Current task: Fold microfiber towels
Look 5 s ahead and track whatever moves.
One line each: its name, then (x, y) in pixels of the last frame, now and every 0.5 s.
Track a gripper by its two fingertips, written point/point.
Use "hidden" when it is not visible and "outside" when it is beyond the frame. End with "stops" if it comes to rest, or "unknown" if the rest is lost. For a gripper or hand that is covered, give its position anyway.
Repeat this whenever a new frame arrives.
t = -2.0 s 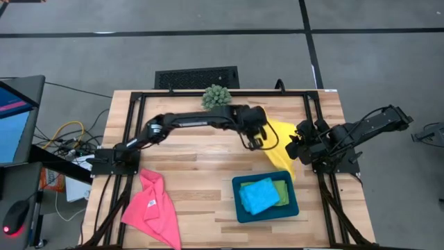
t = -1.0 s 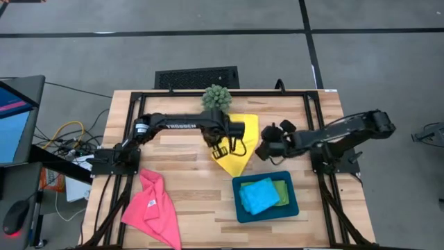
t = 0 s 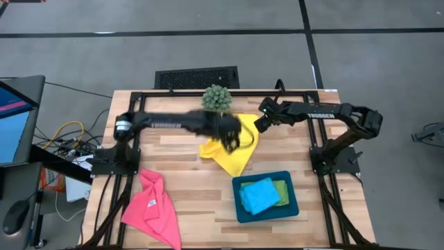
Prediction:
robot's left gripper: (225, 132)/(230, 139) (231, 123)/(236, 130) (232, 123)/(237, 129) (233, 124)/(234, 125) (227, 129)/(227, 129) (222, 143)/(222, 143) (217, 142)/(217, 142) stops
robot's right gripper: (264, 120)/(271, 115) (266, 120)/(272, 116) (266, 120)/(272, 115) (266, 120)/(272, 115) (262, 122)/(268, 117) (255, 120)/(260, 115) (261, 129)/(263, 120) (262, 134)/(261, 125) (261, 132)/(260, 124) (260, 133)/(259, 125) (261, 128)/(261, 127)

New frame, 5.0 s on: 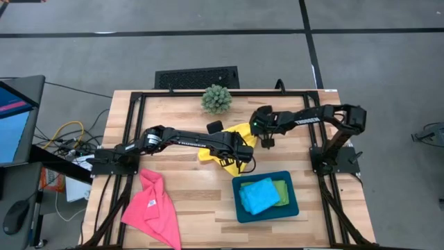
yellow microfiber towel: (230, 146) (232, 144) (243, 140) (230, 145) (217, 150) (200, 141) (181, 112) (187, 119) (197, 140) (201, 147) (202, 144)
robot's left gripper: (219, 140)/(219, 140) (221, 128)/(221, 128) (211, 121)/(211, 121) (205, 125)/(205, 125) (186, 129)/(186, 129) (164, 116)/(164, 116) (139, 88)/(139, 88) (152, 105)/(153, 105) (172, 147)/(172, 148) (171, 158)/(172, 159) (176, 136)/(176, 136)
robot's right gripper: (261, 128)/(261, 127) (263, 121)/(263, 121) (273, 120)/(273, 120) (266, 131)/(266, 131) (249, 140)/(249, 140) (226, 120)/(226, 120) (218, 87)/(218, 87) (219, 109)/(219, 109) (227, 157)/(227, 157) (234, 156)/(234, 156) (235, 135)/(235, 135)

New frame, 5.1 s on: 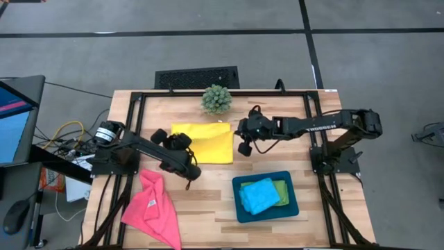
robot's left gripper: (174, 134)/(174, 135) (170, 134)/(170, 134) (172, 132)/(172, 132) (174, 130)/(174, 130) (170, 126)/(175, 130) (169, 128)/(174, 131) (179, 151)/(180, 154) (176, 154)/(178, 157) (179, 157)/(181, 160) stops
robot's right gripper: (235, 133)/(235, 133) (232, 130)/(232, 130) (232, 127)/(232, 127) (232, 126)/(233, 124) (232, 124)/(235, 120) (228, 147)/(228, 141) (228, 161)/(227, 156) (229, 161)/(229, 156) (230, 157)/(229, 151) stops

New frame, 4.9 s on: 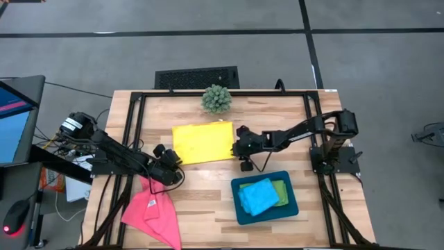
robot's left gripper: (180, 160)/(182, 162) (182, 160)/(184, 162) (179, 162)/(180, 166) (179, 164)/(181, 168) (178, 162)/(180, 167) (178, 164)/(179, 166) (178, 164)/(179, 166) (181, 166)/(181, 167) (184, 161)/(184, 161) (178, 145)/(178, 145) (176, 139)/(176, 139)
robot's right gripper: (232, 155)/(231, 150) (235, 155)/(234, 150) (236, 157)/(235, 152) (234, 160)/(233, 155) (234, 160)/(232, 155) (234, 156)/(232, 151) (235, 158)/(233, 153) (235, 155)/(235, 154) (236, 146)/(236, 146) (233, 127)/(233, 127) (228, 120)/(229, 120)

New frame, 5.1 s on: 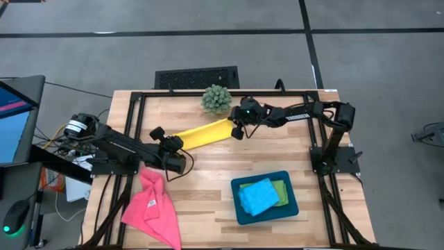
yellow microfiber towel: (202, 135) (203, 135) (203, 134) (203, 133) (205, 137) (207, 140) (209, 144) (210, 150) (211, 156) (212, 160) (212, 160)
robot's left gripper: (176, 137)/(176, 137) (176, 138)/(176, 138) (178, 136)/(178, 137) (174, 129)/(179, 134) (182, 127)/(186, 132) (186, 141)/(186, 142) (190, 157)/(190, 157) (198, 167)/(200, 169) (202, 155)/(205, 159) (195, 154)/(197, 156) (208, 151)/(210, 154)
robot's right gripper: (228, 119)/(228, 118) (227, 120)/(227, 120) (229, 119)/(229, 118) (229, 120)/(231, 117) (227, 118)/(229, 115) (230, 131)/(231, 129) (239, 145)/(240, 143) (240, 149)/(241, 146) (235, 145)/(236, 143) stops

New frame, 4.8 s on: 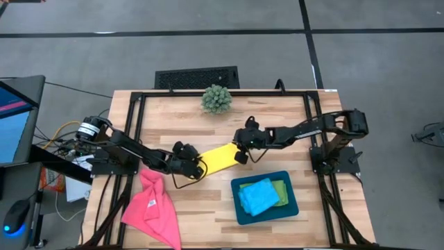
yellow microfiber towel: (212, 160) (212, 160) (213, 159) (213, 158) (214, 157) (218, 157) (219, 157) (217, 153) (216, 151) stops
robot's left gripper: (200, 155)/(202, 157) (212, 146)/(213, 148) (213, 149)/(215, 151) (214, 143)/(215, 145) (217, 153)/(218, 155) (220, 157)/(221, 159) (220, 156)/(221, 158) (224, 150)/(225, 152) (224, 146)/(226, 148) (226, 143)/(228, 145) (210, 150)/(211, 152)
robot's right gripper: (233, 142)/(234, 140) (234, 149)/(235, 146) (234, 148)/(235, 146) (245, 144)/(248, 140) (242, 149)/(249, 142) (243, 149)/(249, 142) (246, 146)/(246, 146) (238, 146)/(239, 146) (235, 140)/(236, 140) (233, 139)/(234, 138) (234, 137)/(234, 136)

